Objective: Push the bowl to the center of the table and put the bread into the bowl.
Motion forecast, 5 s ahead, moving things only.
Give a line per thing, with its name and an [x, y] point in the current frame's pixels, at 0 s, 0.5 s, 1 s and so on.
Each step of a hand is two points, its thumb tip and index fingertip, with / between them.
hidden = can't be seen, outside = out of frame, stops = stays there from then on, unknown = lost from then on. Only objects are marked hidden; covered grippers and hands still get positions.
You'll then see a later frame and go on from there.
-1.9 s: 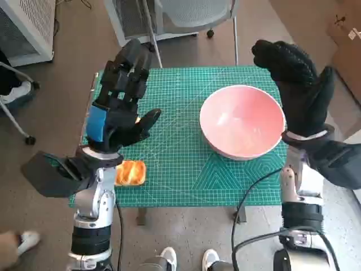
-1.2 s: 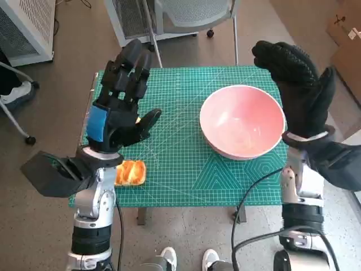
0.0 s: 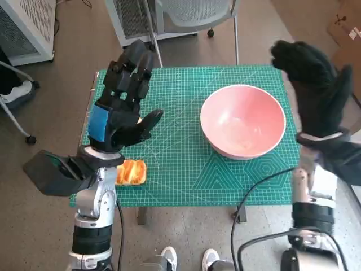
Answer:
pink bowl: [242, 123] [242, 123] [242, 123] [242, 123] [239, 123] [222, 126] [207, 128] [202, 129] stops
hand on the left: [162, 112]/[151, 53] [161, 110]/[150, 52] [161, 110]/[150, 51] [160, 110]/[149, 51] [160, 110]/[148, 51] [157, 112]/[146, 54] [154, 113]/[142, 57] [153, 115]/[139, 60] [153, 116]/[139, 63] [153, 116]/[139, 62] [147, 124]/[135, 66]
hand on the right: [348, 67]/[280, 42] [360, 66]/[316, 41] [357, 71]/[323, 57] [336, 81]/[306, 74] [315, 89]/[289, 89] [293, 88]/[268, 89] [274, 85]/[251, 88] [268, 81]/[244, 84] [281, 73]/[250, 73] [333, 48]/[273, 33] [356, 58]/[283, 29]

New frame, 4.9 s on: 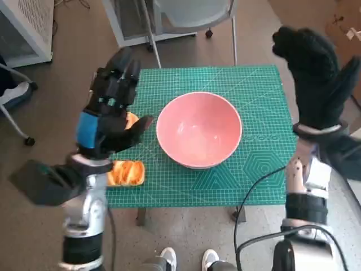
long bread loaf: [124, 172] [124, 172] [124, 172] [124, 172] [124, 172] [124, 172] [124, 168] [128, 175] [151, 151] [173, 126] [191, 119]
hand on the left: [152, 117]/[136, 61] [128, 151]/[130, 87] [116, 178]/[129, 113] [118, 187]/[135, 131] [116, 185]/[135, 136] [117, 186]/[135, 146] [122, 182]/[134, 152] [127, 186]/[140, 156] [146, 166]/[165, 134] [165, 145]/[189, 111] [182, 139]/[209, 106]
hand on the right: [356, 58]/[283, 29] [355, 59]/[282, 29] [349, 58]/[277, 28] [339, 55]/[268, 27] [338, 54]/[267, 26] [340, 56]/[267, 28] [349, 58]/[274, 26] [358, 58]/[279, 24] [352, 63]/[276, 30] [346, 68]/[273, 36] [347, 73]/[274, 41]

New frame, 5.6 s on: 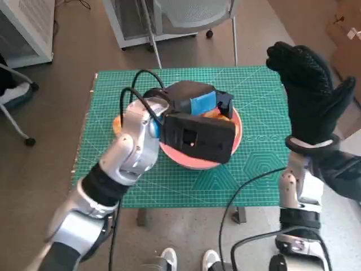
long bread loaf: [209, 124] hidden hidden hidden hidden [202, 129] stops
hand on the left: [203, 142]/[230, 113] [198, 142]/[226, 108] [198, 143]/[230, 94] [192, 139]/[218, 85] [157, 131]/[175, 69] [128, 126]/[139, 60] [126, 132]/[133, 74] [128, 136]/[138, 88] [129, 138]/[138, 100] [128, 143]/[137, 110] [125, 145]/[134, 116]
hand on the right: [352, 78]/[279, 44] [356, 79]/[282, 43] [351, 78]/[279, 44] [344, 77]/[274, 45] [340, 73]/[270, 44] [336, 70]/[265, 44] [334, 69]/[264, 43] [336, 68]/[265, 42] [342, 67]/[269, 40] [346, 69]/[273, 41] [347, 71]/[274, 42]

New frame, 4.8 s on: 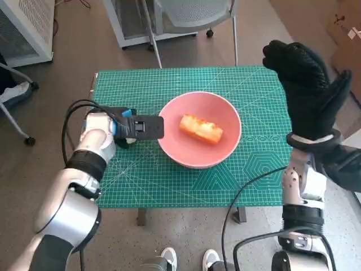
round bread bun: [126, 129] [126, 132] [137, 110] [159, 92] [180, 96] [196, 111] [203, 124] [195, 136] [188, 142] [190, 145] [193, 146]
hand on the left: [126, 146]/[135, 115] [124, 145]/[133, 117] [134, 124]/[146, 93] [154, 110]/[169, 73] [173, 115]/[191, 77] [188, 129]/[209, 94] [198, 138]/[221, 102] [201, 138]/[225, 92] [202, 127]/[220, 72] [190, 108]/[188, 43] [174, 99]/[161, 32]
hand on the right: [347, 72]/[274, 42] [347, 71]/[274, 42] [346, 71]/[273, 41] [346, 71]/[273, 41] [347, 73]/[274, 43] [347, 77]/[275, 46] [348, 80]/[275, 47] [348, 79]/[276, 47] [346, 76]/[274, 45] [342, 65]/[270, 37] [334, 55]/[263, 30]

